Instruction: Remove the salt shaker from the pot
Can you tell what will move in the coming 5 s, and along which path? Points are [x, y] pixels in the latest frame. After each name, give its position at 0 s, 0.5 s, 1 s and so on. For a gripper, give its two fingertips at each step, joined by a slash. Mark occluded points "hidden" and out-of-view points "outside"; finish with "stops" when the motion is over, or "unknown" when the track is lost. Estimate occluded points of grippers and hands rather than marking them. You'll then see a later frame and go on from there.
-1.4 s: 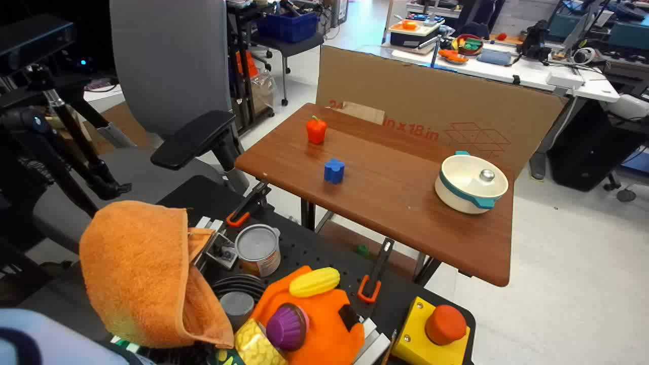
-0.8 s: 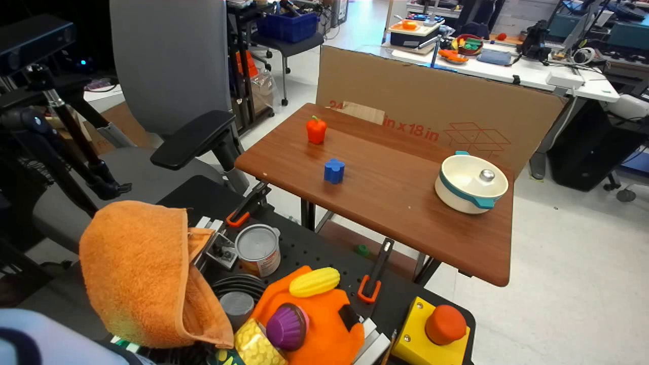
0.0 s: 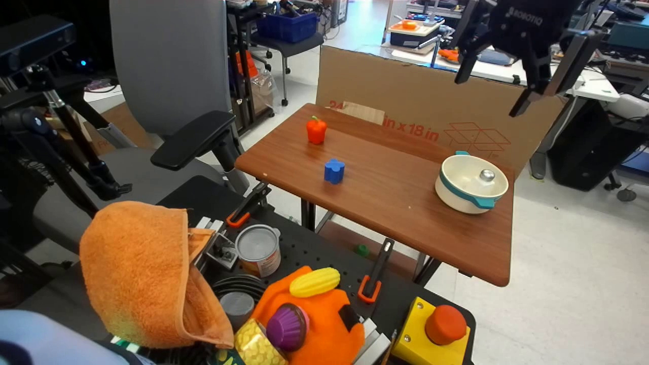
white salt shaker with silver cap: [481, 185] [481, 185] [481, 185] [481, 185] [478, 184] [477, 173] [467, 117] [419, 82] [393, 121] [383, 143] [385, 149]
gripper: [514, 113]/[463, 84] [516, 145]/[473, 118] [509, 175]/[470, 149] [503, 183]/[466, 159] [491, 182]/[472, 170] [491, 168]/[480, 161] [491, 103]/[478, 97] [424, 61]/[415, 56] [398, 116]/[390, 110] [392, 138]/[385, 133] [393, 141]/[386, 136]

